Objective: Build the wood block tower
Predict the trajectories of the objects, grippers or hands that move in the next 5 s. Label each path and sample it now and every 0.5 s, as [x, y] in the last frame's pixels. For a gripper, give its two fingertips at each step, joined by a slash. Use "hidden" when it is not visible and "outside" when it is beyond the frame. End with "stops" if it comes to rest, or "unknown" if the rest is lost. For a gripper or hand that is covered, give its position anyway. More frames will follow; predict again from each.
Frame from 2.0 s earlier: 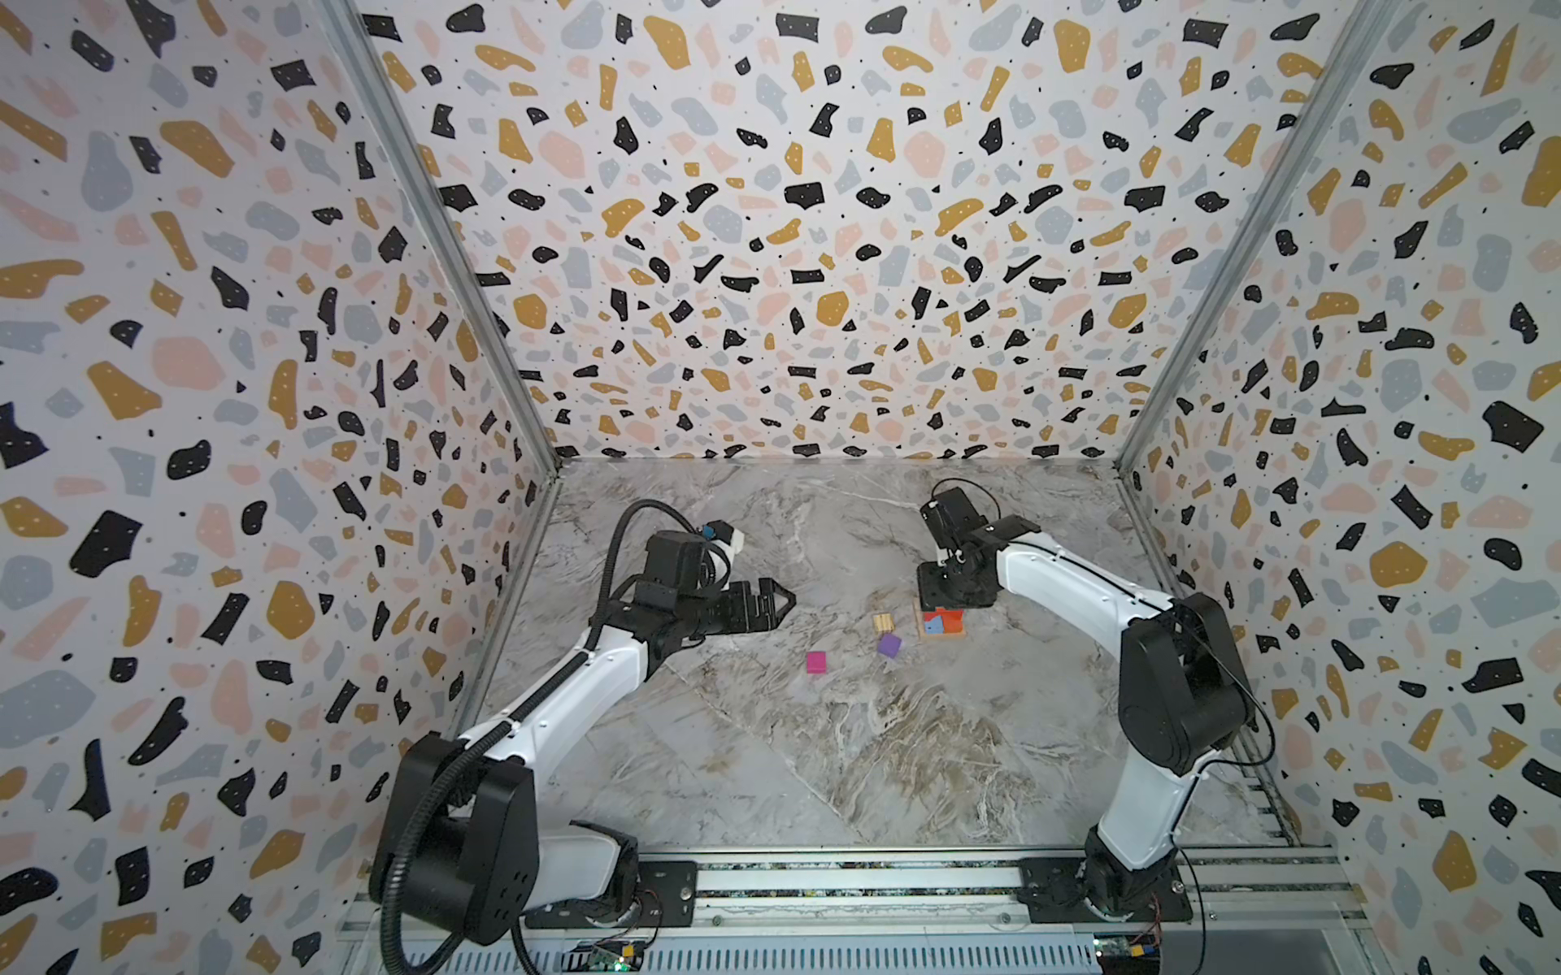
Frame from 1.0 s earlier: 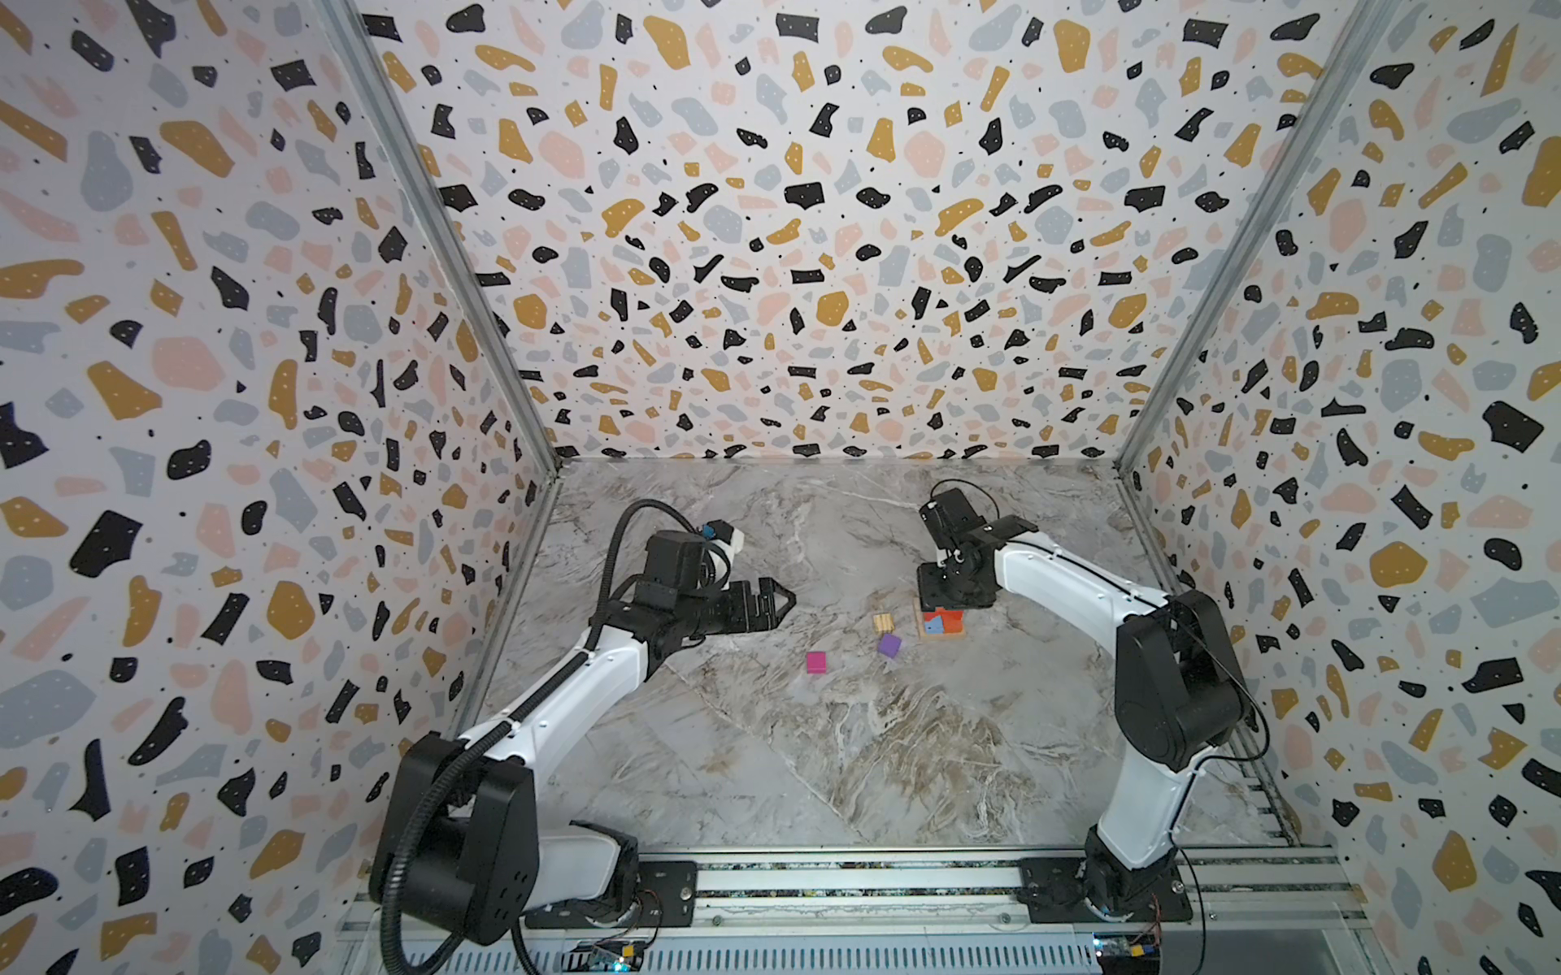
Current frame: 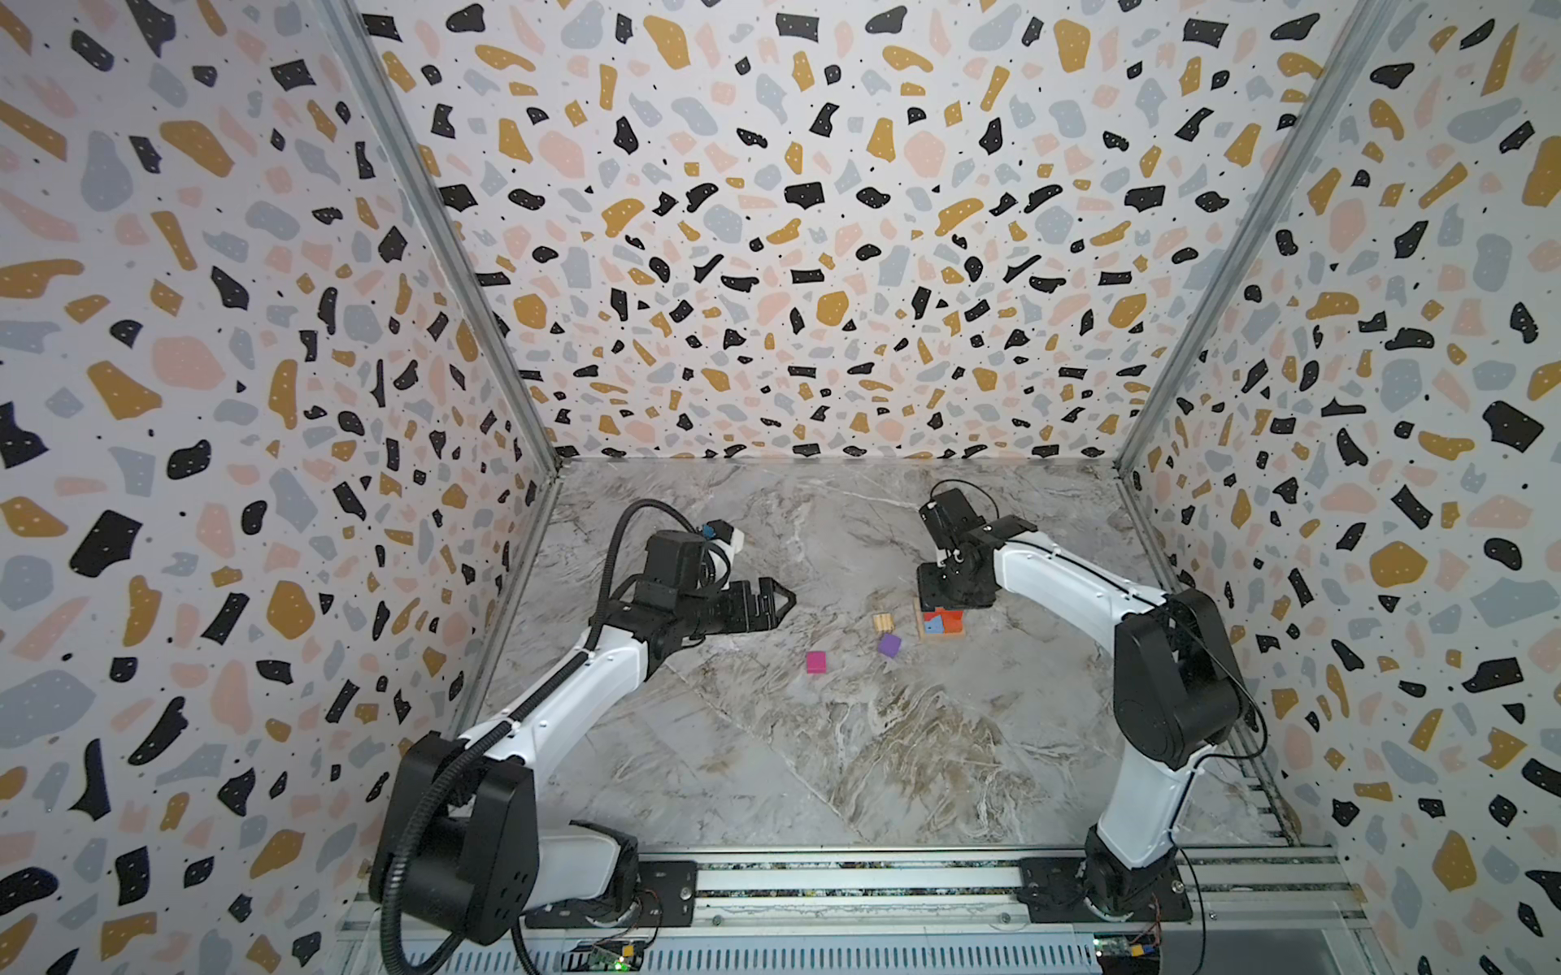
robot's right gripper: [926, 600]/[960, 599] [925, 600]/[960, 599] [921, 601]/[964, 599] [913, 588]/[965, 582] [911, 581]/[964, 571] [897, 589]/[947, 577] [862, 619]/[902, 609] [816, 647]/[853, 639] [800, 664]/[835, 656] stops

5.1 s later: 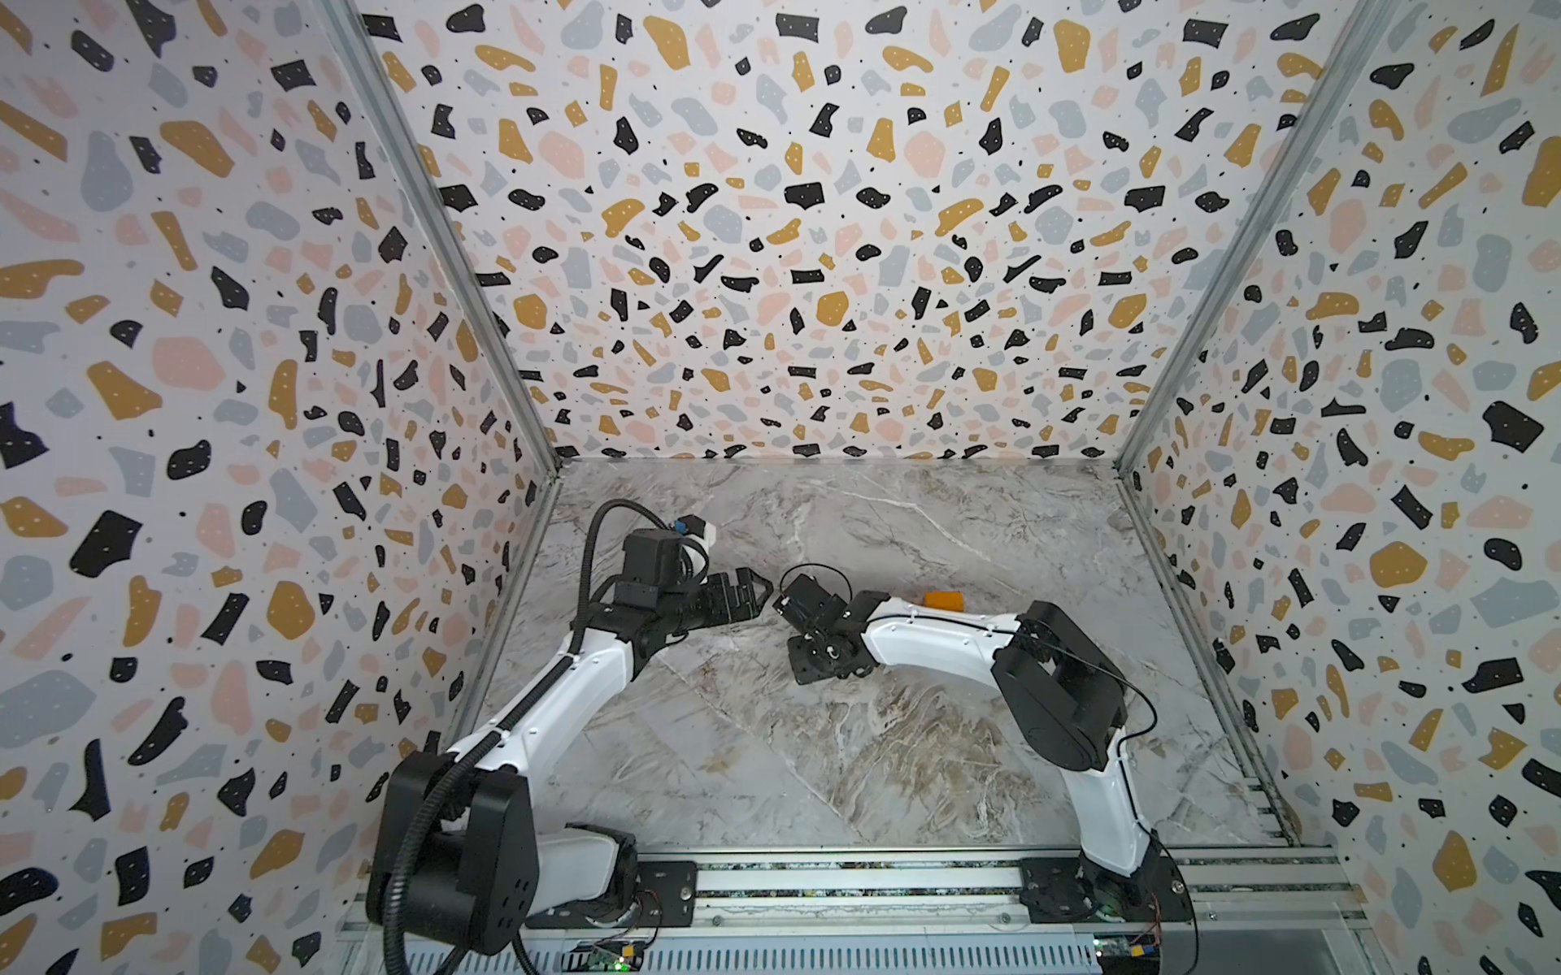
robot's right gripper: [797, 668]/[823, 662] [799, 667]/[823, 661] [803, 663]/[820, 659] [831, 642]/[849, 639] [884, 594]/[902, 593] [921, 577]/[940, 578] [931, 585]/[949, 585] stops

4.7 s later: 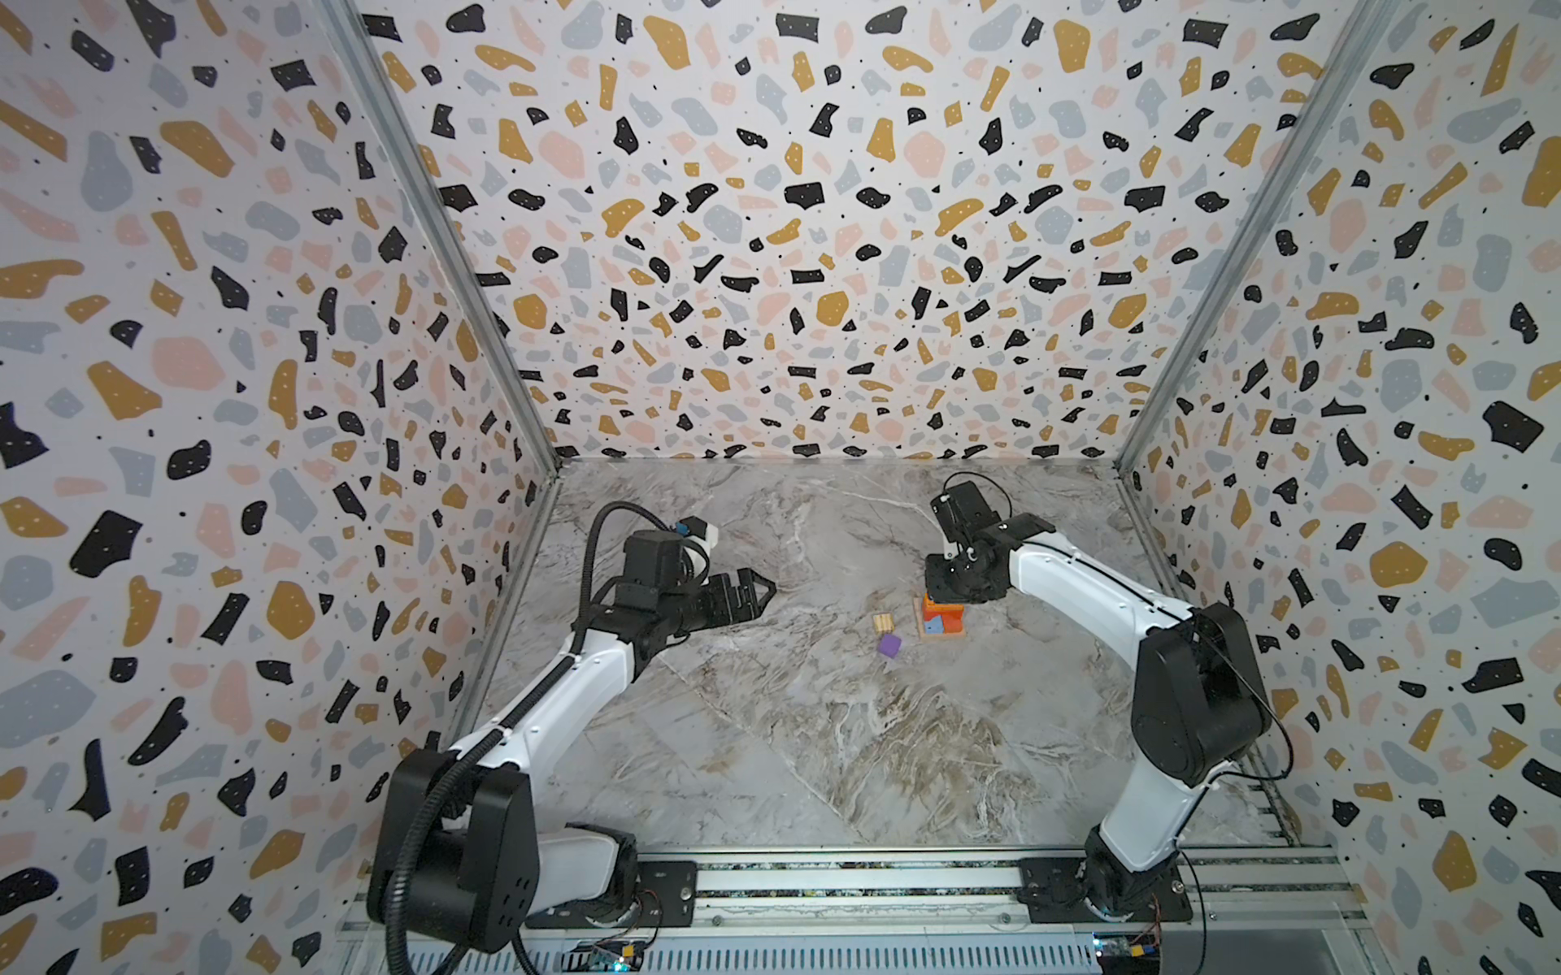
robot's right gripper: [935, 591]/[954, 591] [935, 592]/[953, 592] [934, 593]/[953, 594] [935, 594]/[953, 594] [934, 595]/[952, 595] [936, 594]/[954, 594] [935, 594]/[953, 594] [933, 594]/[954, 594] [932, 594]/[957, 594] [926, 590]/[966, 589] [902, 590]/[940, 578]

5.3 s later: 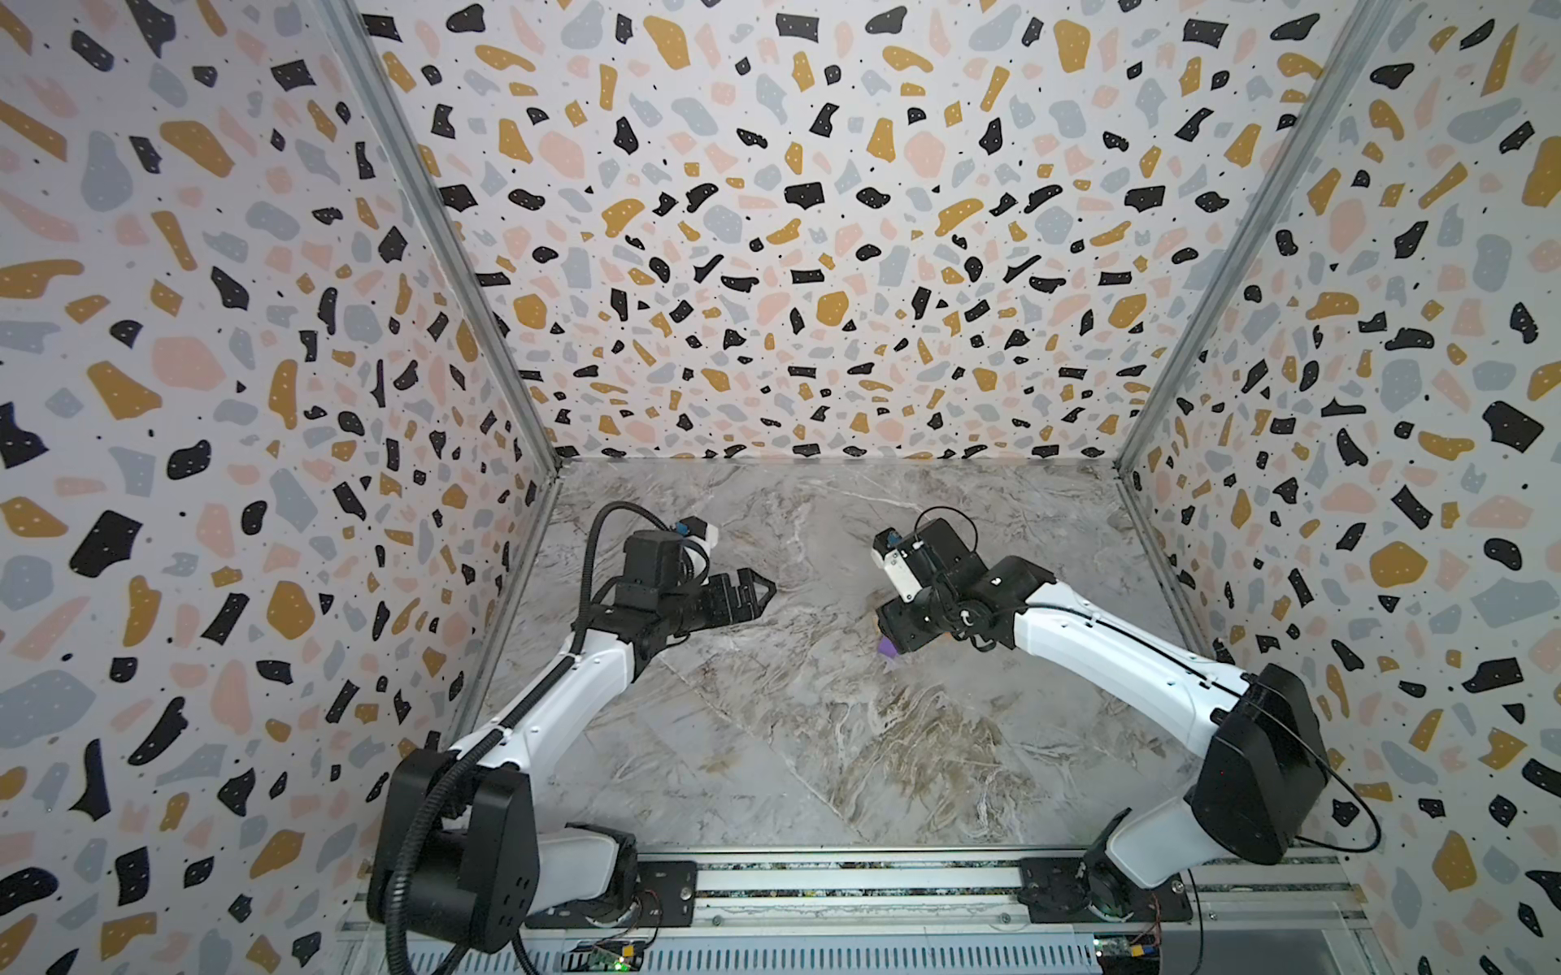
robot's right gripper: [881, 627]/[915, 607] [868, 656]/[897, 633] [867, 661]/[894, 639] [871, 648]/[897, 629] [872, 654]/[894, 639] [878, 652]/[891, 644] [876, 680]/[892, 673] stops

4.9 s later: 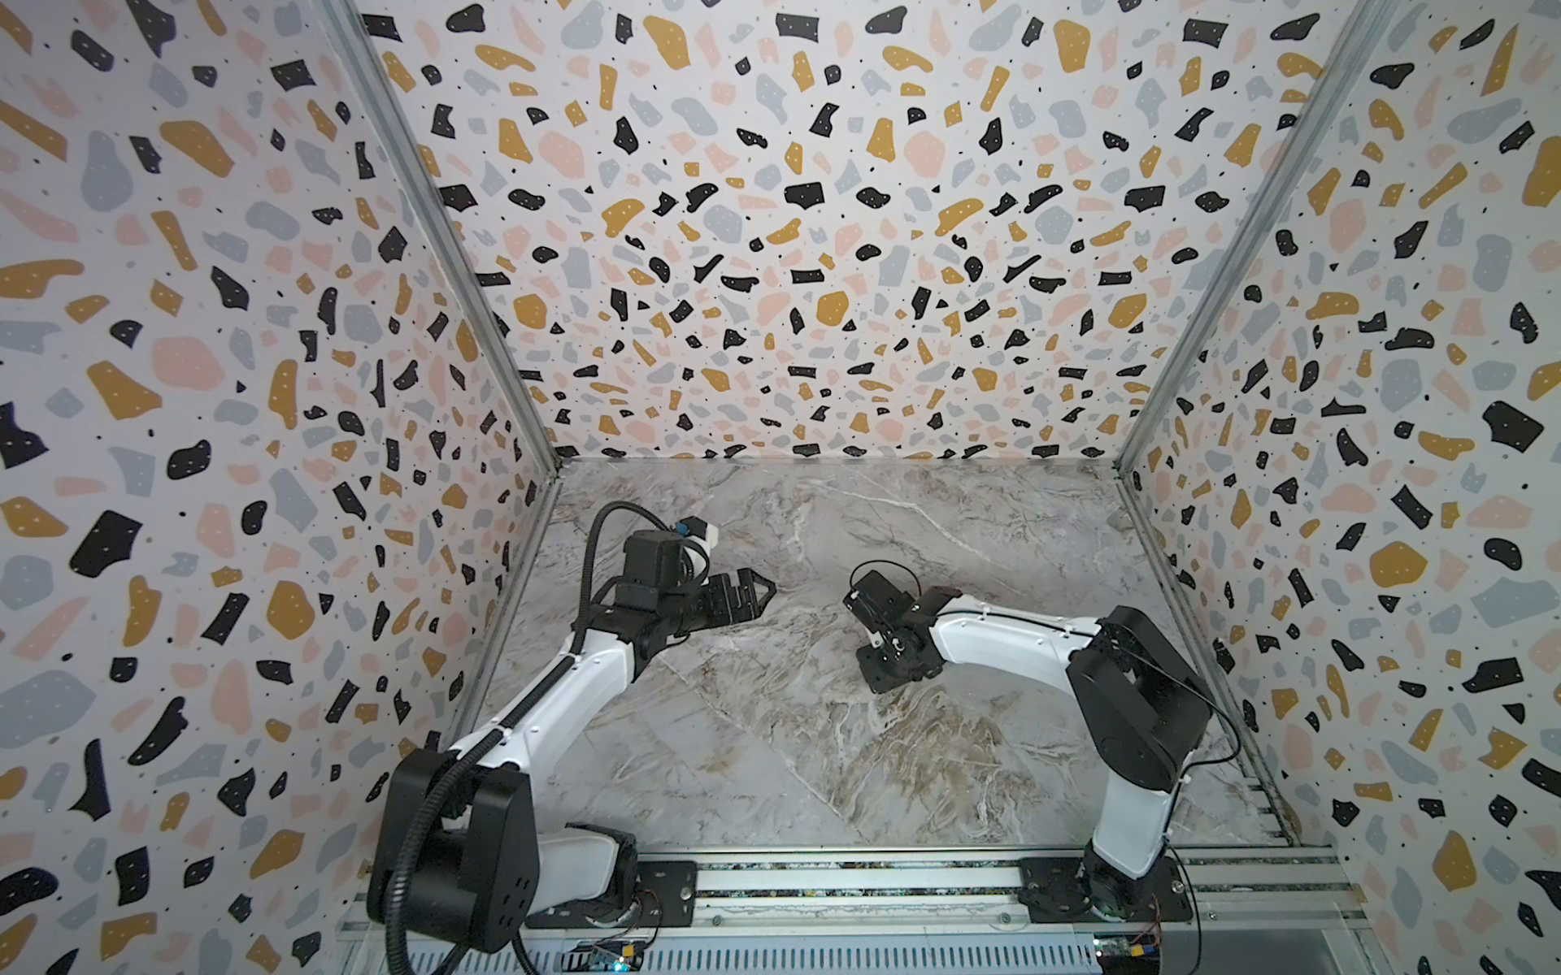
robot's right gripper: [874, 679]/[893, 672] [876, 677]/[892, 670] [887, 649]/[904, 644] [914, 603]/[932, 600] [931, 590]/[950, 587] stops

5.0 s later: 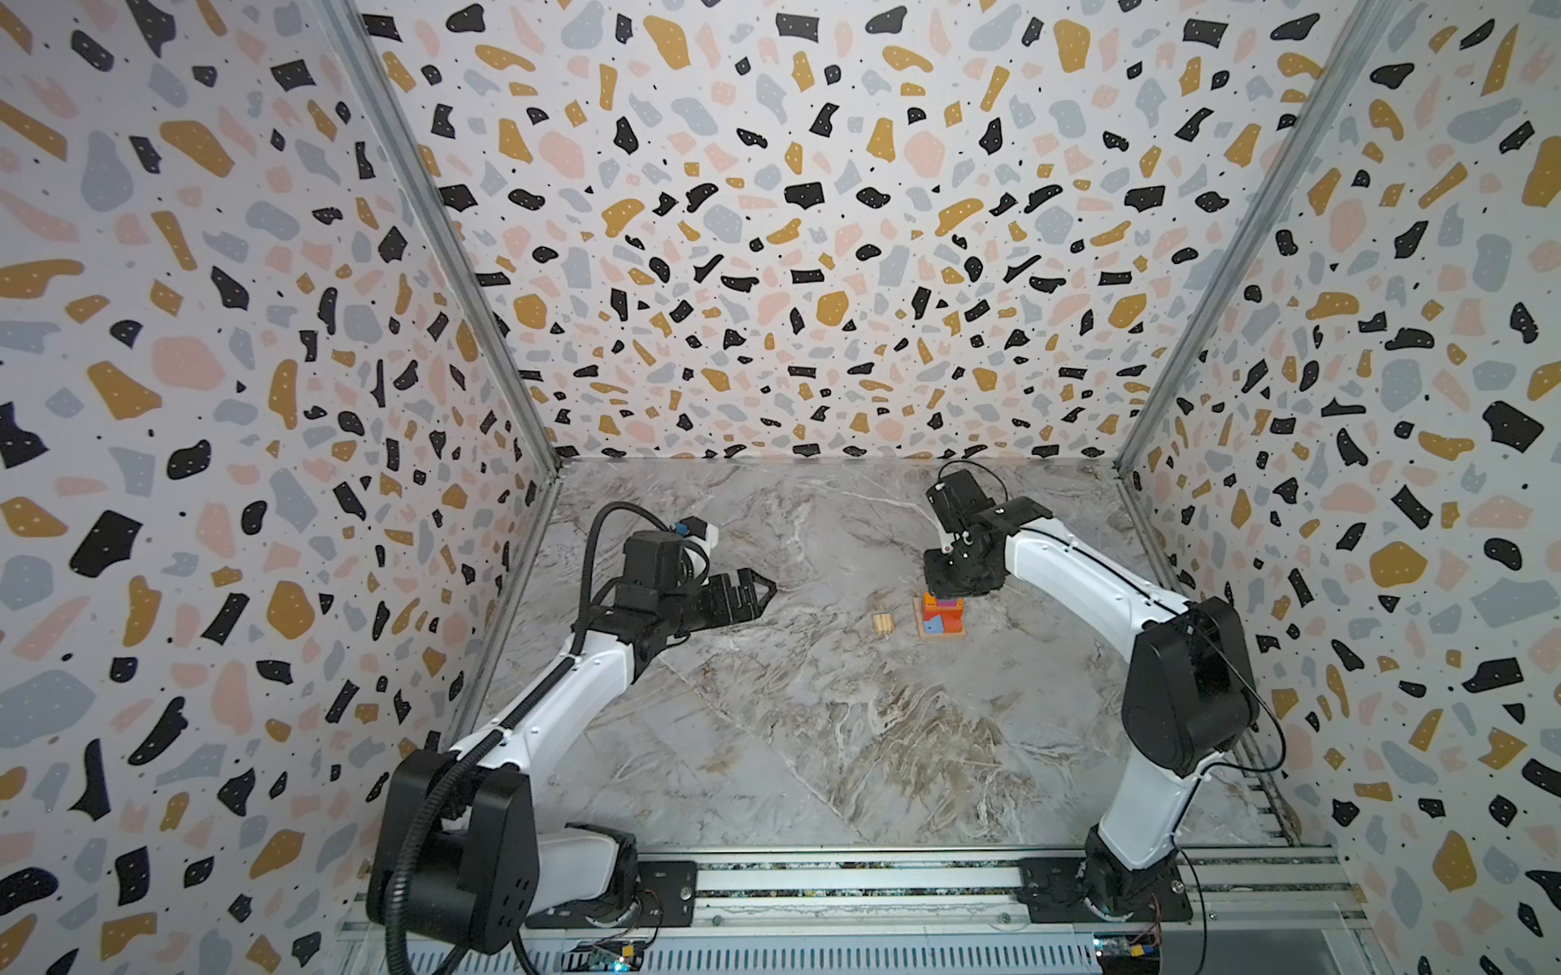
robot's right gripper: [937, 588]/[955, 587] [938, 588]/[955, 587] [931, 589]/[963, 587] [914, 579]/[956, 571] [866, 585]/[905, 571] [853, 629]/[885, 617] [858, 634]/[890, 626] [865, 630]/[896, 623] [868, 628]/[884, 624] [867, 644]/[884, 639] [871, 683]/[888, 677]

